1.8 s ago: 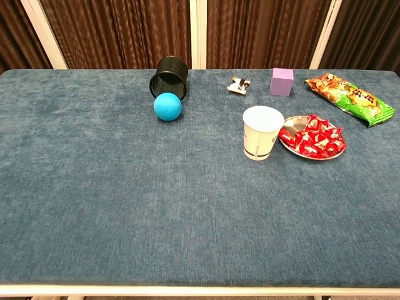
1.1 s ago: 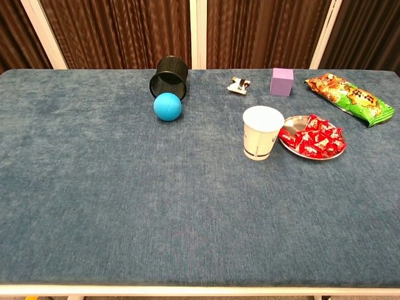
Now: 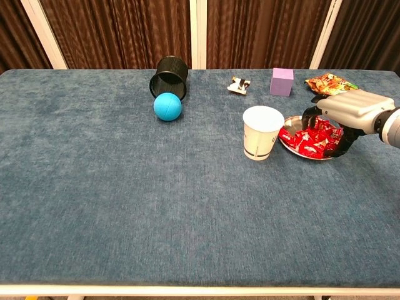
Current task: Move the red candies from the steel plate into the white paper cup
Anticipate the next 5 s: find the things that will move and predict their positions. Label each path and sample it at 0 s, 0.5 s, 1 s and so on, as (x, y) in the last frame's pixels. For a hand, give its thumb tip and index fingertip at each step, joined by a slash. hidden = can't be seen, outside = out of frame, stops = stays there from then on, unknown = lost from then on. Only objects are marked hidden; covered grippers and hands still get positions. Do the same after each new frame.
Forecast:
red wrapped candy: (308, 137) (309, 137) (311, 112) (290, 91) hidden hidden hidden hidden hidden hidden hidden
red wrapped candy: (309, 149) (304, 147) (305, 146) (306, 146) (306, 146) (306, 146) (306, 146) (305, 146) (307, 141) (306, 104) (276, 85)
red wrapped candy: (287, 137) (286, 136) (286, 136) (286, 136) (286, 136) (286, 136) (286, 136) (286, 136) (286, 135) (289, 129) (289, 129)
five-fingered robot hand: (325, 154)/(304, 128) (319, 146)/(306, 132) (315, 119)/(307, 109) (293, 97)/(285, 87) (274, 102)/(262, 96) (325, 118)/(299, 83) (336, 145)/(312, 119) (324, 149)/(310, 134) (316, 144)/(306, 134) (311, 109)/(303, 99) (282, 89)/(273, 80)

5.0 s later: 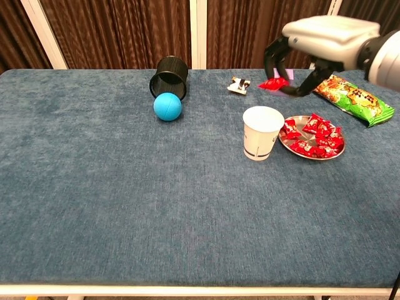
red wrapped candy: (324, 129) (324, 129) (324, 129) (324, 129) (324, 129) (322, 131) (319, 133) (316, 134) (313, 130) (296, 90) (270, 104)
red wrapped candy: (325, 142) (325, 142) (325, 142) (325, 142) (325, 142) (318, 144) (312, 145) (309, 145) stops
red wrapped candy: (302, 148) (302, 148) (302, 148) (302, 148) (302, 148) (297, 144) (293, 140) stops
red wrapped candy: (323, 152) (323, 152) (323, 152) (323, 152) (323, 152) (315, 151) (308, 151) (306, 150) stops
red wrapped candy: (312, 124) (312, 124) (312, 124) (312, 124) (312, 124) (304, 123) (297, 123) stops
five-fingered robot hand: (280, 88)/(271, 79) (276, 103)/(261, 92) (302, 117)/(280, 92) (334, 128)/(312, 100) (340, 135)/(321, 111) (328, 140)/(312, 123) (322, 143)/(309, 129) (318, 142)/(309, 131) (314, 136)/(307, 127) (297, 97)/(290, 87) (279, 105)/(265, 92)

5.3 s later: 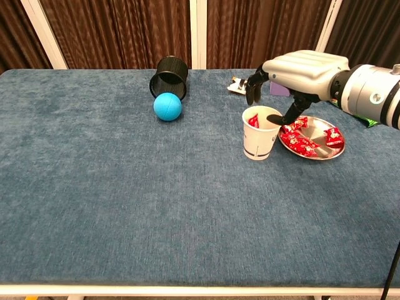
red wrapped candy: (307, 144) (307, 144) (307, 142) (308, 140) (310, 129) (293, 108) (263, 112) (259, 127) stops
red wrapped candy: (287, 129) (287, 129) (287, 129) (287, 127) (288, 126) (289, 126) (289, 126) (289, 126) (290, 126) (292, 126) (296, 127)
red wrapped candy: (305, 149) (305, 149) (301, 149) (298, 148) (298, 148) (298, 148) (298, 148) (298, 148) (297, 147) (297, 145) (302, 141)
five-fingered robot hand: (268, 118)/(250, 104) (321, 120)/(294, 84) (314, 145)/(293, 122) (308, 149)/(294, 134) (308, 134)/(302, 127) (290, 113)/(285, 106) (264, 109)/(256, 102) (287, 118)/(271, 102) (313, 134)/(292, 106) (303, 153)/(285, 129) (299, 150)/(285, 136)

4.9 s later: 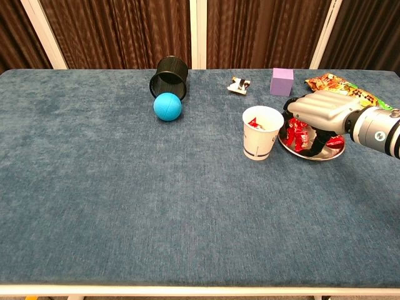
red wrapped candy: (291, 136) (301, 137) (302, 129) (296, 87) (268, 107) (259, 126) stops
red wrapped candy: (296, 127) (296, 127) (292, 128) (292, 128) (292, 128) (292, 128) (292, 128) (292, 128) (292, 129) (296, 132) (306, 132)
red wrapped candy: (301, 141) (306, 141) (312, 144) (312, 144) (312, 144) (312, 144) (312, 144) (312, 144) (310, 143) (308, 140) (311, 137)
red wrapped candy: (300, 123) (304, 124) (309, 123) stops
five-fingered robot hand: (299, 152)/(283, 136) (299, 143)/(293, 136) (302, 124)/(298, 119) (296, 78)/(292, 74) (278, 99)/(266, 82) (296, 118)/(269, 80) (319, 135)/(297, 108) (321, 144)/(297, 118) (311, 148)/(288, 122) (306, 146)/(288, 127) (308, 144)/(297, 134)

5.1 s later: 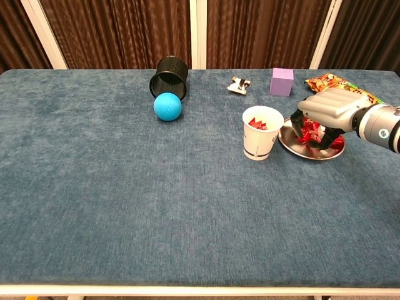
red wrapped candy: (308, 133) (311, 125) (296, 88) (270, 105) (268, 121) stops
red wrapped candy: (312, 137) (313, 134) (312, 135) (312, 135) (312, 135) (312, 135) (312, 134) (313, 135) (310, 121) (293, 108) (264, 126)
red wrapped candy: (311, 124) (313, 124) (308, 124) (308, 124) (308, 124) (308, 124) (310, 126) (303, 125) (300, 124) stops
five-fingered robot hand: (308, 143)/(299, 136) (306, 128)/(300, 123) (292, 89)/(285, 83) (267, 104)/(258, 93) (289, 116)/(266, 87) (333, 128)/(310, 106) (331, 137)/(305, 121) (326, 142)/(304, 129) (315, 129)/(302, 118) (296, 110)/(284, 98) (273, 113)/(252, 98)

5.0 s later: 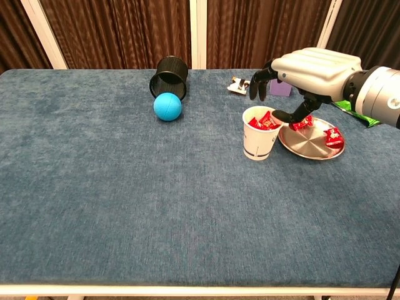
red wrapped candy: (334, 137) (334, 137) (334, 137) (331, 139) (327, 141) (326, 141) (326, 141) (329, 142) (323, 133) (292, 96) (275, 114)
five-fingered robot hand: (273, 113)/(252, 98) (333, 111)/(311, 81) (341, 135)/(324, 115) (338, 144)/(322, 126) (334, 150)/(318, 132) (331, 151)/(316, 133) (326, 149)/(316, 135) (327, 148)/(320, 137) (320, 138)/(315, 129) (289, 100)/(286, 89) (276, 117)/(262, 101)

